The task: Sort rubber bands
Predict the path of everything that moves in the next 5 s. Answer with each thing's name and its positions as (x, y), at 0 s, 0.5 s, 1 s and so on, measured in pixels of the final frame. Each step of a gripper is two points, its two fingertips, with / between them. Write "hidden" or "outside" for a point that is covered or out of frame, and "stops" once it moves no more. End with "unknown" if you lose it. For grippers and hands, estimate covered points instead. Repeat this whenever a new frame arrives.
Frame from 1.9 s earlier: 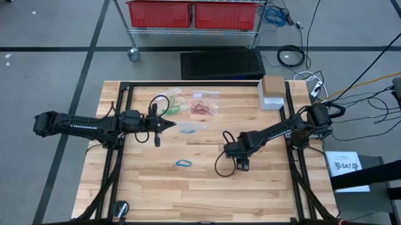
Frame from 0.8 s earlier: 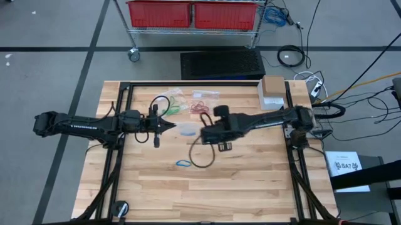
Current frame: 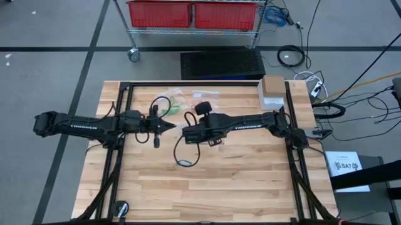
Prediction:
robot's right gripper: (207, 120)/(207, 120) (201, 122)/(201, 122) (201, 120)/(201, 120) (199, 125)/(199, 125) (194, 129)/(194, 129) (189, 134)/(189, 131) (193, 132)/(193, 127) (208, 134)/(208, 129) (193, 162)/(193, 158) (188, 170)/(189, 163) (189, 166)/(190, 159)

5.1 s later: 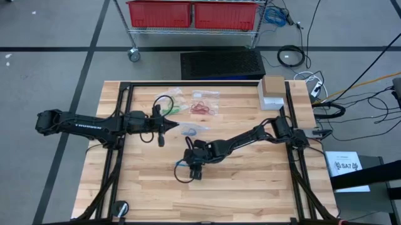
robot's right gripper: (189, 166)/(190, 160) (192, 163)/(192, 163) (191, 144)/(191, 144) (199, 135)/(199, 135) (201, 139)/(201, 139) (200, 137)/(200, 137) (198, 138)/(198, 138) (195, 132)/(195, 132) (192, 132)/(192, 132) (192, 130)/(192, 130) (190, 134)/(190, 133)

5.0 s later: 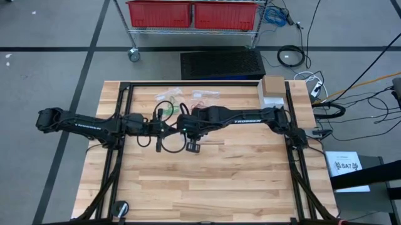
blue rubber band: hidden hidden (194, 139) hidden (195, 139) (195, 139) (195, 139) (195, 142) (198, 150) (210, 142) (231, 130)
clear bag with blue rubber bands: (193, 134) (194, 135) (194, 136) (194, 136) (195, 137) (195, 137) (195, 136) (194, 138) (195, 142) (206, 137) (226, 128)
robot's left gripper: (180, 131)/(180, 131) (180, 130)/(180, 130) (180, 131)/(180, 131) (180, 130)/(180, 131) (180, 130)/(180, 130) (180, 130)/(180, 130) (180, 129)/(180, 129) (180, 129)/(180, 129) (185, 133)/(185, 133) (185, 126)/(185, 129) (183, 118)/(184, 124)
robot's right gripper: (190, 134)/(190, 133) (185, 141)/(186, 134) (206, 139)/(206, 132) (207, 145)/(206, 138) (213, 149)/(214, 142) (219, 146)/(221, 139) (213, 141)/(215, 135) (204, 141)/(204, 141) (199, 146)/(199, 146) (217, 140)/(217, 140) (234, 125)/(234, 125)

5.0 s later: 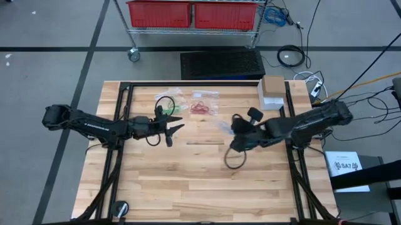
blue rubber band: (231, 130) hidden hidden (212, 143) (210, 141) (211, 146) (211, 150) (211, 147) (213, 148) (216, 152) (218, 153)
clear bag with blue rubber bands: (226, 128) (212, 141) (200, 148) (202, 147) (201, 145) (202, 144) (202, 143) (203, 143) (204, 145) (207, 150) (208, 152)
robot's left gripper: (183, 118)/(184, 124) (182, 118)/(184, 124) (181, 130)/(182, 135) (180, 140)/(180, 140) (184, 135)/(184, 135) (199, 129)/(199, 129) (190, 122)/(190, 122) (182, 125)/(182, 125) stops
robot's right gripper: (234, 125)/(234, 125) (211, 146)/(211, 143) (211, 140)/(213, 133) (224, 141)/(224, 141) (214, 159)/(214, 159) (209, 158)/(209, 158) (205, 138)/(205, 138) (197, 128)/(200, 123) (196, 131)/(198, 126) (198, 130)/(198, 130) (202, 146)/(202, 145)

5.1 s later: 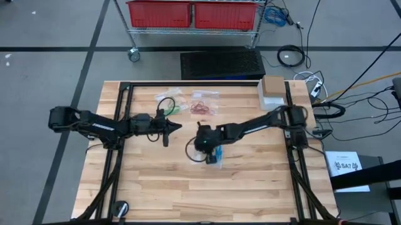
blue rubber band: (218, 153) (209, 146) (209, 146) (210, 148) (208, 145) (203, 140) (201, 134) (197, 134) (199, 140) (198, 139) (195, 141)
clear bag with blue rubber bands: (208, 152) (207, 139) (207, 138) (207, 140) (206, 139) (205, 136) (203, 134) (201, 134) (201, 137) stops
robot's left gripper: (182, 126)/(182, 126) (182, 127)/(182, 127) (182, 126)/(182, 127) (182, 128)/(182, 128) (182, 127)/(182, 128) (182, 127)/(182, 127) (183, 127)/(183, 132) (188, 129)/(188, 135) (189, 133)/(189, 133) (189, 137)/(189, 137) (189, 137)/(189, 137)
robot's right gripper: (199, 149)/(199, 148) (201, 130)/(201, 130) (201, 127)/(202, 126) (200, 128)/(201, 122) (201, 131)/(201, 130) (201, 128)/(201, 128) (200, 129)/(200, 129) (198, 129)/(198, 129) (199, 131)/(199, 131) (188, 137)/(188, 131) (187, 138)/(187, 135)

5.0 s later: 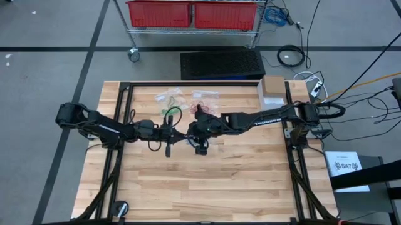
clear bag with blue rubber bands: (199, 138) (199, 138) (199, 138) (199, 138) (199, 138) (196, 136) (191, 133) stops
clear bag with red rubber bands: (204, 103) (204, 103) (204, 103) (204, 103) (204, 103) (204, 103) (204, 103) (204, 103) (204, 103) (216, 109) (234, 121)
robot's left gripper: (189, 137)/(189, 137) (189, 137)/(189, 137) (189, 136)/(189, 136) (189, 136)/(189, 136) (189, 135)/(189, 135) (188, 127)/(189, 132) (180, 113)/(183, 119) (181, 126)/(181, 126) (190, 130)/(190, 130) stops
robot's right gripper: (187, 138)/(187, 135) (192, 138)/(192, 138) (204, 138)/(204, 138) (213, 139)/(213, 139) (216, 136)/(216, 134) (217, 137)/(218, 128) (219, 125)/(221, 117) (214, 113)/(214, 113) (216, 109)/(216, 109) (226, 120)/(226, 120) (249, 138)/(249, 138)

